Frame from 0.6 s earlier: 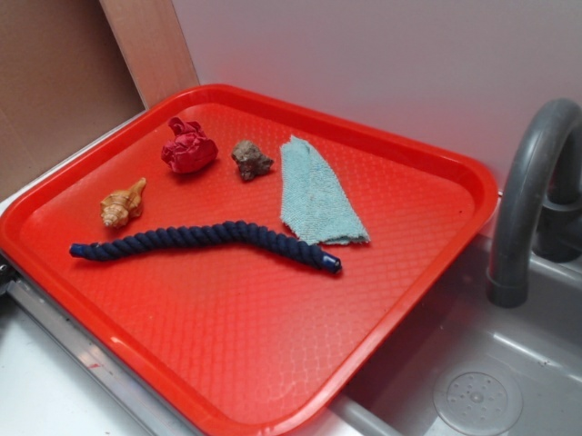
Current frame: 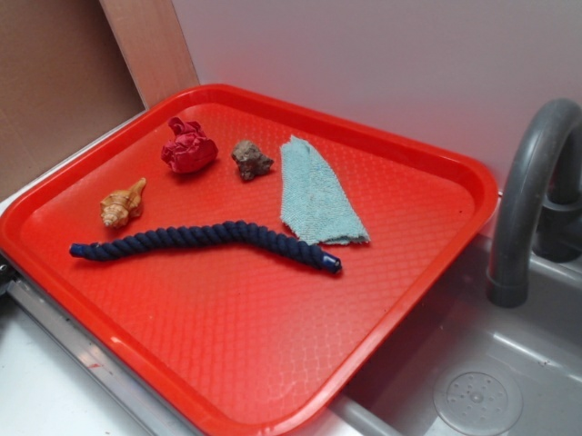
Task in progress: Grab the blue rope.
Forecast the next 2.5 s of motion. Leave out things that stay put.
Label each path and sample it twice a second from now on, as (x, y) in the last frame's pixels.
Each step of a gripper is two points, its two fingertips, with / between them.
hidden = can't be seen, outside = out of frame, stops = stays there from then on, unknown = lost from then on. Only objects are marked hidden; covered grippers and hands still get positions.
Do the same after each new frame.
robot's right gripper: outside outside/(18, 24) (98, 69)/(86, 106) (148, 135)/(140, 170) (175, 184)/(166, 221) (184, 199)/(178, 231)

